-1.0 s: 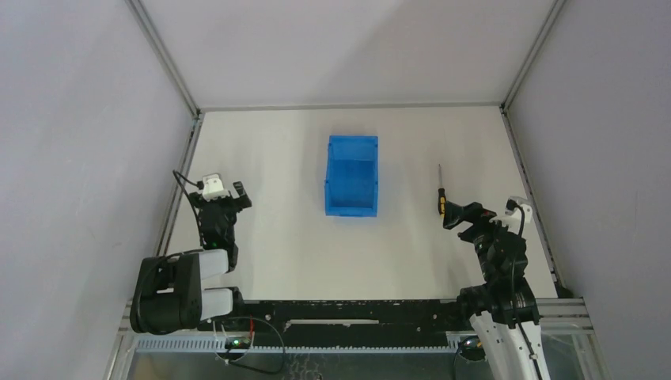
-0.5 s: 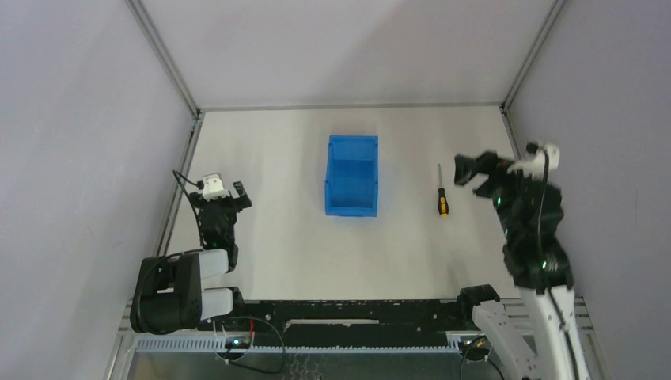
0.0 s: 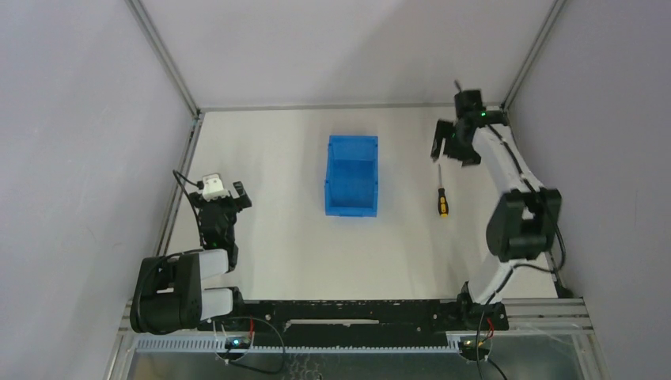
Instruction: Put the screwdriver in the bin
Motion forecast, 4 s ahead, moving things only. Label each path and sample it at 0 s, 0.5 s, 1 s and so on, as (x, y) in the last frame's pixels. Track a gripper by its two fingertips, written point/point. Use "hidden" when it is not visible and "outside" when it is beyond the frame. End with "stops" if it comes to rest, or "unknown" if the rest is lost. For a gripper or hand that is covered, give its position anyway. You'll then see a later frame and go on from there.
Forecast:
screwdriver with black and yellow handle: (441, 192) (441, 191) (458, 163) (390, 153) (355, 168) (351, 184) stops
right gripper: (434, 160)/(462, 165) (437, 200)/(446, 201) (452, 172)/(462, 174) (387, 162)/(397, 161) (354, 175)/(363, 171) (349, 189)/(361, 184) (358, 178)/(380, 173) (390, 191)/(410, 193) (407, 222)/(424, 227)

